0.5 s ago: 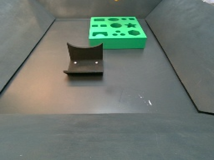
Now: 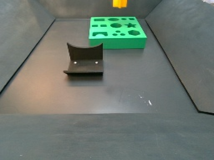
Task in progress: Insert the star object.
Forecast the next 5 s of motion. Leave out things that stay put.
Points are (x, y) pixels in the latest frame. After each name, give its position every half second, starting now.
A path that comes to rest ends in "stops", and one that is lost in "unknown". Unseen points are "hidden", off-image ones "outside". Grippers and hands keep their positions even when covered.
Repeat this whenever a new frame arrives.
yellow star peg: (120, 3) (124, 6) (129, 9) (132, 12) (133, 13) (133, 13) (132, 13) (132, 13) (131, 13) (132, 13) (133, 13)

